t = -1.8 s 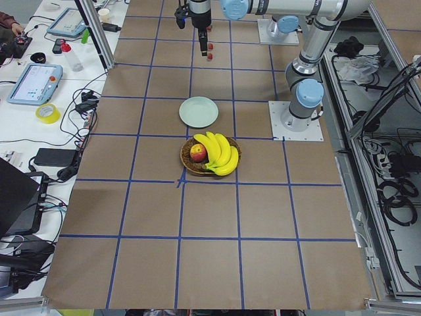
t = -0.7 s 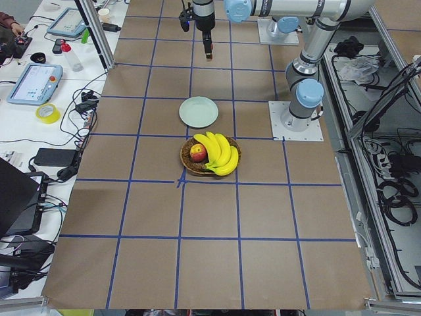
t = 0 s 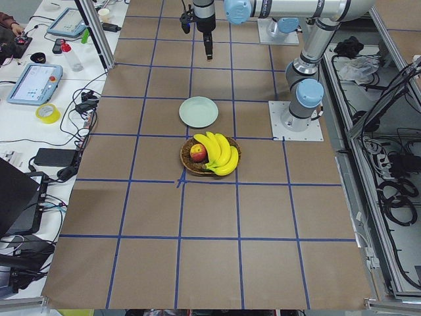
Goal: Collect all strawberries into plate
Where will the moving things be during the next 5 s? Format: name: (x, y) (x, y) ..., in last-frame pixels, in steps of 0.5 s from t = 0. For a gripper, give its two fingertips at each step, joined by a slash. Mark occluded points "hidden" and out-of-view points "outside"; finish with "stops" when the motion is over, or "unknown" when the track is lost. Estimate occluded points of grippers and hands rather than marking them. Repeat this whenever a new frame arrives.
robot's right gripper: outside outside (196, 14)/(198, 5) (204, 44)/(206, 35) (211, 57)/(213, 48) (211, 60)/(212, 53) (209, 62)/(210, 56) (209, 60)/(209, 57) (207, 65)/(208, 63) (209, 78)/(211, 76) (207, 77)/(211, 72)

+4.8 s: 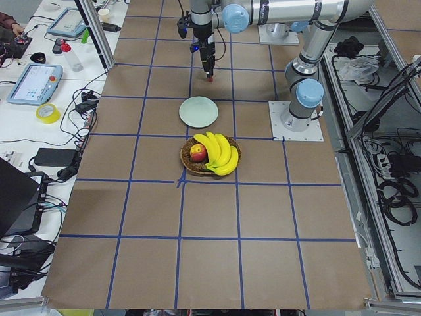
robot's left gripper: (205, 66)/(205, 52) (210, 67)/(209, 53) (213, 69)/(213, 56) (212, 67)/(212, 54) (212, 66)/(212, 53) (213, 67)/(212, 54) (213, 68)/(212, 55) (213, 70)/(213, 57) stops
robot's right gripper: (209, 79)/(211, 77) (205, 68)/(209, 61) (204, 49)/(206, 39) (211, 48)/(214, 39) (213, 51)/(215, 43) (211, 52)/(213, 45) (211, 51)/(211, 48) (208, 56)/(210, 54) (210, 74)/(212, 72) (209, 77)/(215, 72) (203, 65)/(209, 58)

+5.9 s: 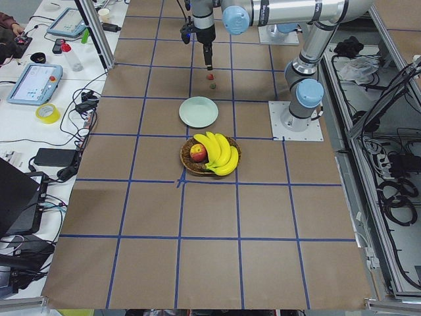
robot's left gripper: (210, 71)/(210, 58) (210, 71)/(210, 58) (208, 73)/(208, 60) (205, 76)/(205, 63) stops
robot's right gripper: (204, 31)/(204, 22) (210, 32)/(209, 24) (212, 34)/(210, 27) (210, 32)/(209, 29) (209, 34)/(209, 31) (206, 53)/(208, 51) (200, 69)/(202, 68) (202, 77)/(205, 75) (204, 79)/(208, 75) (200, 71)/(206, 65) (189, 38)/(194, 31)

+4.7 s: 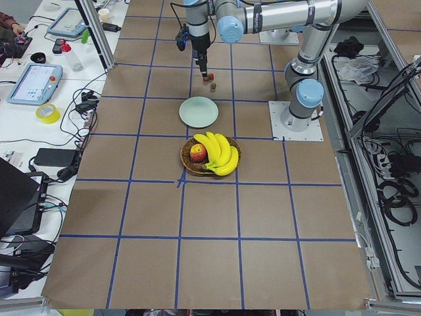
robot's left gripper: (205, 77)/(205, 65) (206, 77)/(205, 65) (205, 77)/(204, 65) (197, 77)/(197, 63) (199, 82)/(200, 69) (202, 84)/(204, 70) (203, 84)/(207, 70) (206, 85)/(211, 72) (207, 86)/(210, 75) (205, 82)/(207, 77) (200, 77)/(201, 73)
robot's right gripper: (197, 64)/(203, 58) (190, 22)/(194, 15) outside outside stops

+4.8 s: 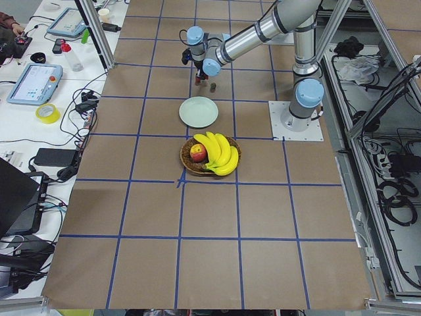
red strawberry: hidden (191, 79) hidden hidden hidden (191, 122) stops
robot's left gripper: (202, 79)/(204, 75) (194, 77)/(196, 73) (186, 96)/(187, 91) (190, 114)/(191, 109) (190, 118)/(191, 111) (183, 116)/(187, 102) (183, 100)/(183, 86) (185, 84)/(184, 71) (191, 86)/(190, 73) (194, 87)/(193, 74) (198, 87)/(196, 75)

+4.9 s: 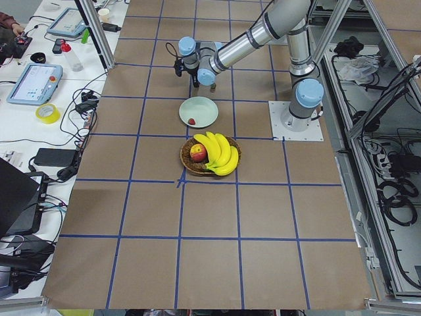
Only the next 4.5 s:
red strawberry: hidden hidden (188, 75) (191, 90) (194, 110) (197, 116) (199, 119) stops
robot's left gripper: (197, 87)/(196, 75) (197, 84)/(196, 78) (188, 81)/(187, 75) (183, 97)/(183, 91) (195, 114)/(194, 109) (201, 117)/(200, 109) (197, 105)/(193, 91) (202, 84)/(196, 72) (209, 84)/(204, 72) (214, 87)/(208, 76)

